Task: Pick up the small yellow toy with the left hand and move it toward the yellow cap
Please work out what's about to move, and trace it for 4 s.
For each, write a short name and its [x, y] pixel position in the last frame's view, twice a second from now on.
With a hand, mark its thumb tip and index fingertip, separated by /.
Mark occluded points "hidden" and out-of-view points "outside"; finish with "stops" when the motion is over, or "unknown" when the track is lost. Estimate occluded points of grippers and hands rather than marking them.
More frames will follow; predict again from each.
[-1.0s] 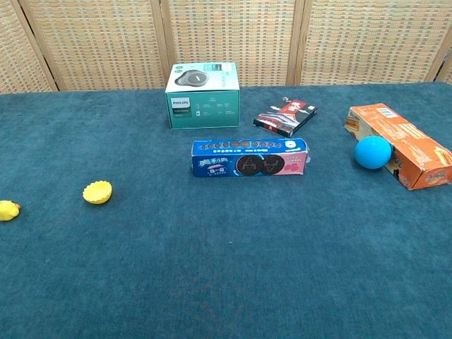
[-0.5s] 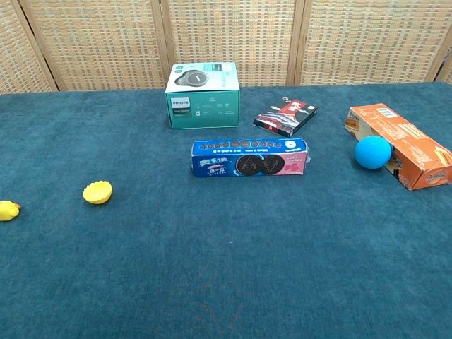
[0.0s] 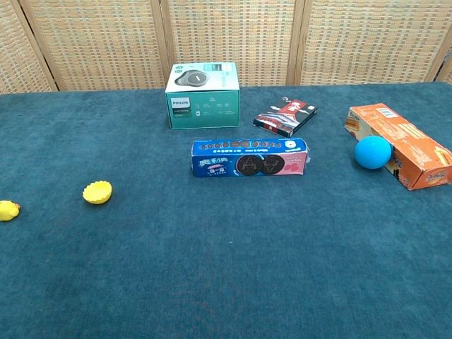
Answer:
small yellow toy duck: [8, 210] [8, 210] [8, 210] [7, 209] [22, 186] [66, 181] [88, 188] [93, 190] [95, 191]
five-fingered robot hand: outside [0, 208]/[6, 186] [0, 214]/[7, 198] [0, 214]/[6, 199] [15, 191]/[20, 175] [61, 186]/[65, 170] [84, 193]/[87, 178] [86, 194]/[92, 169] [73, 193]/[93, 129]

